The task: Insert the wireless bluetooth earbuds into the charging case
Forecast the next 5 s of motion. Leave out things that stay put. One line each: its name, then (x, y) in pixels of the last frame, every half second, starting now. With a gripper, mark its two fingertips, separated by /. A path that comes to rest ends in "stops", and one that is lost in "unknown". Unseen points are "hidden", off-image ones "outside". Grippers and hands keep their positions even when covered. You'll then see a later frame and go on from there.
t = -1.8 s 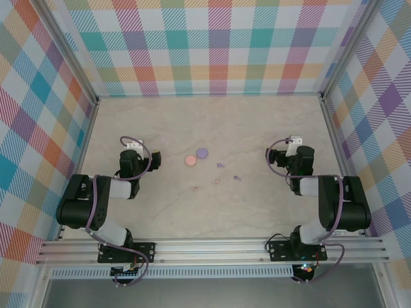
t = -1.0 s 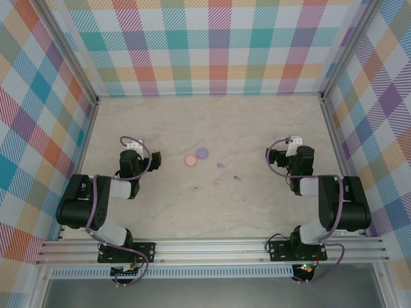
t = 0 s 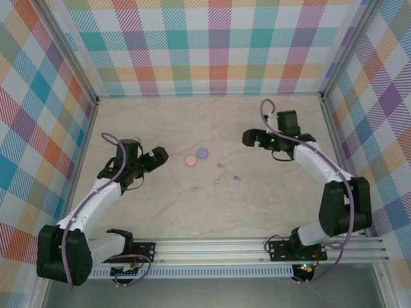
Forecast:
robot's left gripper: (147, 165)/(164, 155) (168, 174)/(178, 166) (177, 174)/(185, 166) (183, 168)/(189, 161) (187, 164)/(192, 159) (186, 164)/(191, 159) (185, 163)/(191, 158) (183, 164)/(189, 159) (182, 165)/(188, 160) (183, 165)/(188, 158) (186, 163)/(191, 156)
robot's right gripper: (245, 138)/(263, 141) (207, 152)/(215, 152) (194, 153)/(198, 153) (193, 154)/(196, 154) (193, 158)/(197, 158) (195, 158)/(198, 158) (192, 153)/(195, 154) (195, 156)/(199, 156) (197, 154)/(201, 154) (193, 154)/(196, 154) (193, 156)/(196, 156)

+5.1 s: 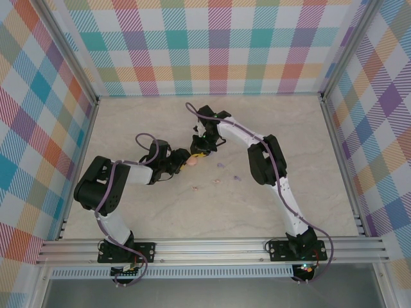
pink charging case: (192, 160) (192, 160) (191, 161) (192, 161) (192, 162) (195, 159) (202, 151) (210, 142) (213, 140) stops
robot's left gripper: (186, 163)/(191, 156) (186, 163)/(191, 156) (187, 164)/(191, 158) (188, 162)/(191, 159) (189, 163)/(191, 160) (191, 156)/(193, 154) (202, 139)/(205, 138) (208, 136)/(210, 136) (213, 136)/(215, 135) stops
robot's right gripper: (193, 156)/(196, 156) (193, 156)/(196, 156) (193, 156)/(196, 157) (192, 157)/(195, 158) (194, 156)/(198, 157) (213, 145)/(219, 147) (218, 141)/(224, 143) (216, 140)/(220, 141) (216, 138)/(219, 139) stops

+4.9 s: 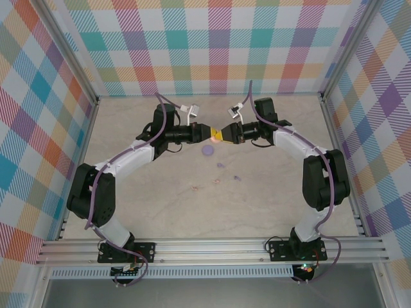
pink charging case: (216, 138) (215, 137) (213, 137) (213, 134) (213, 131) stops
robot's right gripper: (215, 138)/(216, 139) (215, 137)/(216, 137) (214, 137)/(215, 137) (214, 135)/(215, 136) (215, 132)/(215, 132) (214, 132)/(214, 132) (215, 134)/(215, 134) (215, 132)/(216, 132) stops

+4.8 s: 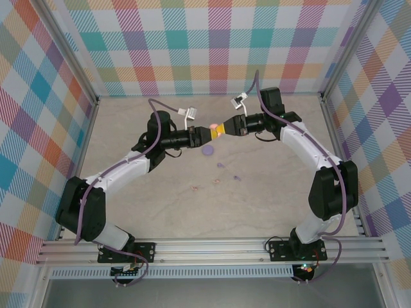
pink charging case: (216, 131) (216, 131) (217, 133) (219, 138) (221, 142) (222, 142) (222, 142) (220, 142) (217, 144) (215, 146) (215, 146)
robot's left gripper: (215, 136)/(217, 135) (216, 136)/(218, 135) (217, 137)/(219, 139) (221, 142)/(222, 145) (221, 144)/(222, 147) (222, 148)/(222, 151) (222, 147)/(222, 151) (220, 147)/(221, 151) (216, 148)/(216, 153) stops
robot's right gripper: (217, 131)/(218, 131) (218, 131)/(219, 131) (225, 134)/(230, 132) (224, 143)/(231, 140) (226, 142)/(233, 139) (227, 141)/(234, 138) (243, 133)/(253, 131) (247, 152)/(257, 153) (232, 170)/(241, 171) (219, 175)/(227, 175) (212, 181)/(218, 181)

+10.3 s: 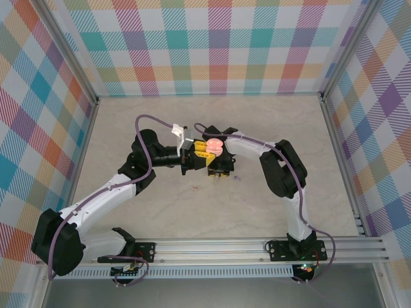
pink earbud: (217, 178) (217, 178) hidden hidden hidden hidden hidden hidden (247, 167) stops
robot's right gripper: (212, 176)/(220, 176) (213, 176)/(219, 176) (215, 176)/(219, 176) (228, 170)/(232, 169) (238, 163)/(241, 162) (237, 167)/(245, 163) (241, 167)/(250, 166) (240, 167)/(247, 167) stops

